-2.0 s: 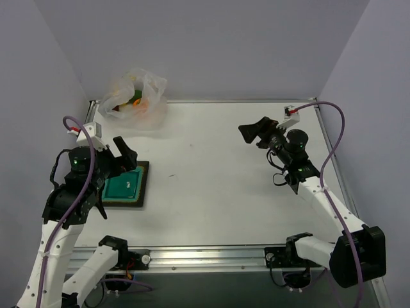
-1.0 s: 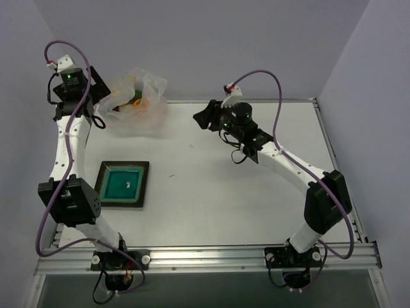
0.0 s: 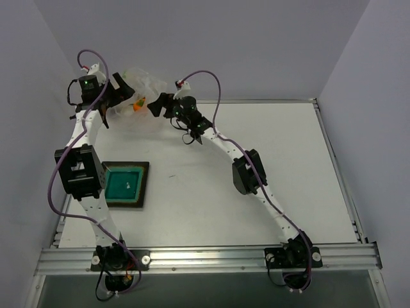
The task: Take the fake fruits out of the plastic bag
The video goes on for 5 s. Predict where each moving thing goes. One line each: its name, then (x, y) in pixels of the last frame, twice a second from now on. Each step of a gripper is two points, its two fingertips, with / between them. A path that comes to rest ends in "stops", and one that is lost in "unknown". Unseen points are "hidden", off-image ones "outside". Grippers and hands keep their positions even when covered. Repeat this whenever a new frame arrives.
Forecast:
translucent plastic bag: (137, 100) (140, 106) (147, 109) (148, 111) (146, 111) (132, 108) (135, 128) (134, 110) (146, 117) (150, 120) (153, 121)
orange fake persimmon: (140, 105) (144, 108) (152, 114) (153, 116) (152, 118) (151, 132) (159, 153) (158, 138) (176, 136) stops
dark red fake apple: hidden hidden hidden hidden hidden (121, 133) (130, 158) (136, 138) (152, 134) stops
green fake lime: (137, 97) (141, 97) (149, 103) hidden (146, 106) (139, 125) (144, 148) (146, 127) (163, 123) stops
yellow fake pear: (126, 107) hidden (131, 101) hidden (139, 109) (126, 119) (129, 145) (130, 125) (144, 120) stops
robot's left gripper: (119, 96)/(134, 88) (121, 98)/(121, 98) (112, 109)/(131, 103) (134, 109)/(153, 108) (140, 104)/(140, 104) (103, 63)/(103, 63) (111, 84)/(111, 84) (103, 58)/(103, 58) (106, 93)/(113, 89) (108, 111)/(126, 102) (145, 103)/(148, 102)
robot's right gripper: (147, 105)/(159, 104) (161, 118)/(161, 118) (163, 116)/(163, 116) (164, 119)/(164, 119) (165, 120)/(165, 120) (155, 98)/(155, 98) (160, 115)/(160, 115) (161, 106)/(161, 106) (169, 124)/(169, 124) (180, 126)/(180, 126) (181, 129)/(181, 129)

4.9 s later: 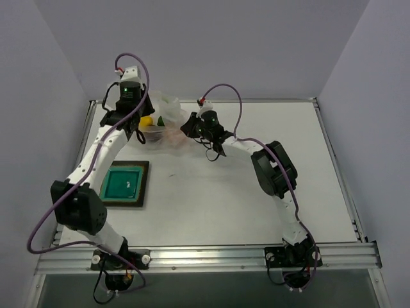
translucent plastic bag: (152, 121) (157, 125) (158, 126) (158, 126) (161, 125) (166, 125) (167, 126) (167, 126) (167, 126) (171, 128) (167, 131)
dark red fake apple: (152, 133) (152, 130) (151, 130) (151, 130) (154, 130) (157, 130) (158, 130) (159, 130) (160, 130) (164, 131) (162, 134)
green fake lime: (163, 122) (161, 117) (163, 119) hidden (166, 120) (167, 120) (168, 120) (169, 121) (170, 120) (169, 124) (171, 127)
yellow fake pear: (145, 121) (145, 123) (147, 122) (147, 121) (147, 121) (150, 120) (152, 119) (153, 119) (153, 119) hidden (156, 126)
robot's left gripper: (148, 103)/(151, 102) (120, 117)/(122, 116) (132, 125)/(134, 124) (136, 115)/(138, 114) (140, 117)/(142, 117) (147, 126)/(152, 125) (150, 127)/(159, 125) (151, 127)/(159, 125) (155, 128)/(158, 127) (158, 147)/(158, 147) (137, 142)/(137, 142)
robot's right gripper: (181, 128)/(181, 128) (185, 137)/(185, 137) (183, 132)/(196, 131) (170, 117)/(170, 117) (157, 122)/(157, 122) (185, 108)/(185, 108) (181, 116)/(194, 110) (168, 112)/(170, 110) (179, 121)/(184, 118) (180, 126)/(180, 126) (180, 128)/(180, 128)

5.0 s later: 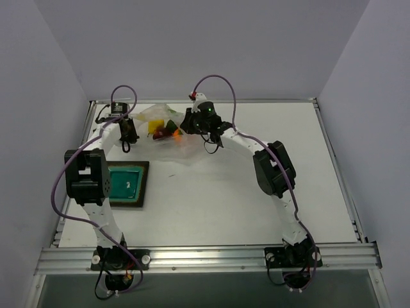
translucent plastic bag: (167, 132) (168, 127) (168, 128) (166, 134) (167, 135) (167, 135) (173, 127) (173, 128) (165, 137) (162, 136) (160, 137)
orange fake persimmon: (181, 133) (178, 126) (174, 130) (162, 141) (169, 139) (170, 139) (175, 132) (174, 132) (162, 144) stops
dark red fake apple: (161, 134) (158, 128) (159, 128) (158, 130) (158, 130) (158, 130) (161, 126) (160, 127) (147, 134) stops
green fake lime: (171, 127) (169, 121) (169, 121) hidden hidden hidden (179, 118) (175, 119) (163, 129) stops
yellow fake pear: (156, 126) (154, 123) (156, 115) (164, 116) (159, 118) (158, 119) (162, 114) (160, 117) hidden (147, 125) (147, 125)
robot's left gripper: (138, 141)/(138, 141) (142, 130)/(150, 128) (140, 128)/(155, 123) (140, 132)/(155, 127) (145, 135)/(155, 131) (151, 134)/(157, 132) (160, 142)/(162, 142) (163, 145)/(165, 145) (151, 121)/(163, 118) (140, 117)/(150, 114) (140, 126)/(155, 120)
robot's right gripper: (181, 125)/(181, 125) (191, 120)/(191, 120) (184, 134)/(184, 134) (170, 146)/(182, 142) (170, 133)/(181, 128) (166, 122)/(175, 116) (188, 105)/(190, 105) (188, 117)/(192, 116) (177, 126)/(185, 123) (178, 116)/(192, 112) (168, 140)/(182, 135)

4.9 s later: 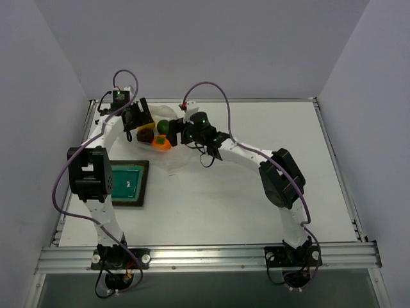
translucent plastic bag: (160, 137) (155, 137) (152, 135) stops
orange fake persimmon: (161, 143) (159, 145) (159, 145) (158, 145) (159, 145) (158, 143) (156, 134) (153, 124) (124, 154) hidden (117, 171)
robot's left gripper: (140, 125)/(154, 120) (152, 129)/(165, 126) (154, 141)/(169, 137) (153, 144)/(171, 140) (152, 142)/(169, 137) (152, 145)/(171, 140) (153, 142)/(168, 137) (147, 124)/(164, 119) (118, 162)/(135, 152) (112, 178)/(125, 165) (108, 174)/(122, 157)
robot's right gripper: (168, 136)/(182, 131) (180, 141)/(194, 138) (182, 145)/(192, 143) (180, 149)/(192, 147) (179, 150)/(192, 147) (179, 150)/(192, 147) (179, 150)/(192, 147) (178, 150)/(192, 147) (178, 149)/(192, 146) stops

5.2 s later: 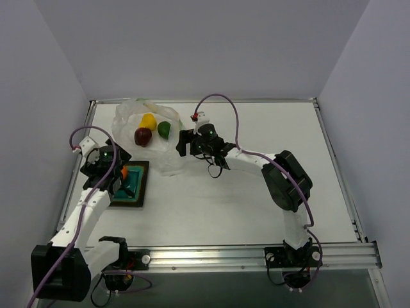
dark red fake apple: (143, 137) hidden (143, 137) (145, 136) (147, 126) (141, 123) (129, 148) hidden (133, 173) stops
robot's left gripper: (108, 169)/(124, 152) (135, 138)/(155, 129) (142, 135)/(161, 132) (140, 137)/(160, 136) (146, 135)/(159, 134) (148, 120)/(162, 118) (129, 165)/(142, 158) (130, 176)/(145, 168) (137, 160)/(151, 153) (150, 130)/(163, 125) (159, 132)/(171, 124)
robot's right gripper: (177, 147)/(192, 143) (178, 146)/(193, 143) (179, 146)/(194, 142) (177, 147)/(193, 144) (179, 152)/(181, 152) stops

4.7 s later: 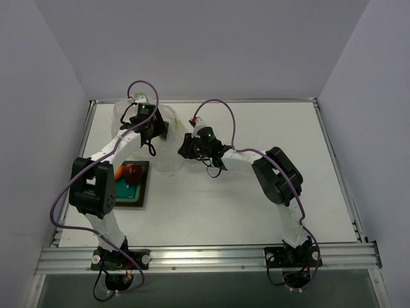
green fake lime: (163, 130) (163, 130) (162, 130) (161, 129) (153, 130) (119, 157) hidden hidden (117, 191) (121, 193) (124, 193)
robot's left gripper: (154, 132)/(166, 127) (161, 132)/(172, 124) (160, 132)/(171, 123) (160, 130)/(170, 123) (154, 129)/(165, 122) (123, 162)/(134, 153) (107, 198)/(117, 186) (105, 202)/(117, 184) (103, 186)/(117, 169) (145, 148)/(160, 141) (154, 124)/(167, 119)

